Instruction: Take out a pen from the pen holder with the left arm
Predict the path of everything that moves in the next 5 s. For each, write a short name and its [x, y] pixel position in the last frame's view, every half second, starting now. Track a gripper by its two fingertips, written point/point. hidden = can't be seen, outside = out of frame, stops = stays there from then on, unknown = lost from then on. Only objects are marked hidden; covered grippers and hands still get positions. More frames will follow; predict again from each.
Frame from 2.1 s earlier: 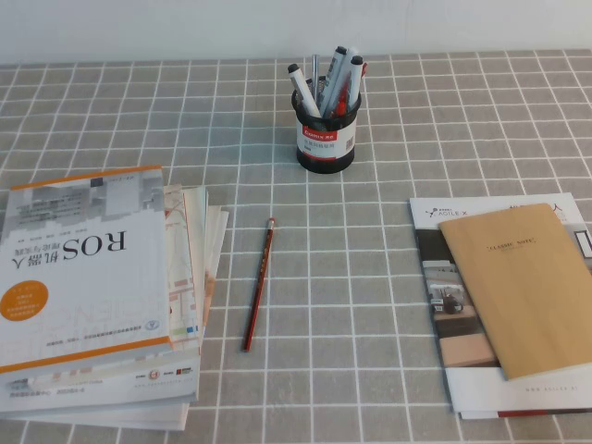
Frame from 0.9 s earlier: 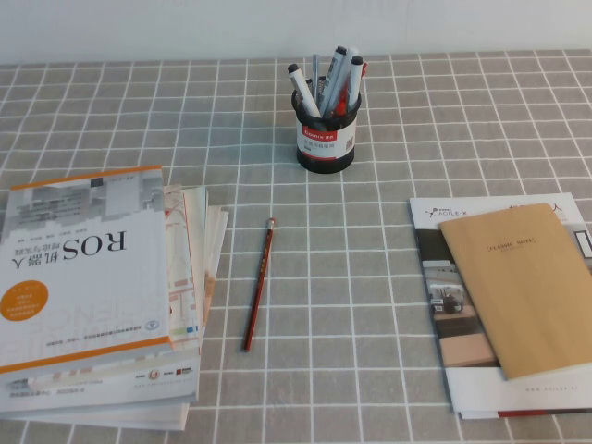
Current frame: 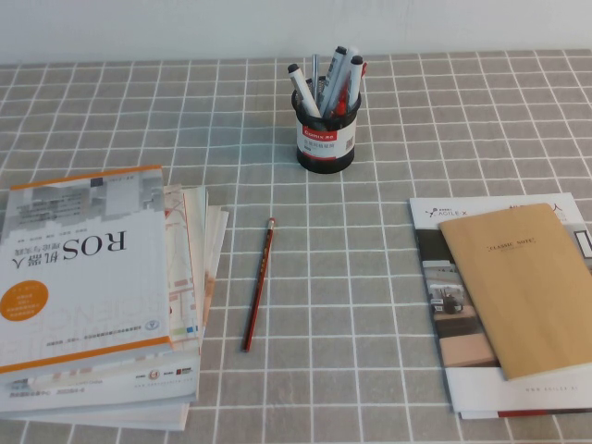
black robot gripper: outside outside outside outside [159, 190]/[159, 202] [227, 147]/[223, 157] [270, 90]/[266, 99] [287, 59]/[283, 71] [290, 65]/[293, 80] [291, 74]/[297, 89] [299, 73]/[306, 86]

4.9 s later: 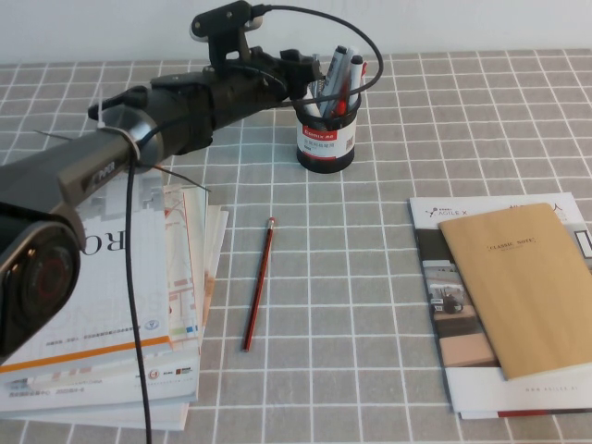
white marker with black cap: [314, 109] [317, 105] [322, 35] [246, 157] [240, 241] [237, 271] [248, 277] [252, 277] stops
red and black pencil: [259, 285] [259, 285] [259, 285] [259, 285] [259, 285] [270, 285] [302, 285] [325, 286] stops
black robot gripper: [298, 74]/[305, 88] [305, 71]/[311, 80] [315, 0]/[319, 6] [269, 91]/[262, 94] [252, 184]/[261, 188] [234, 220]/[253, 221] [217, 190]/[240, 189] [128, 163]/[136, 168] [26, 208]/[30, 219] outside outside

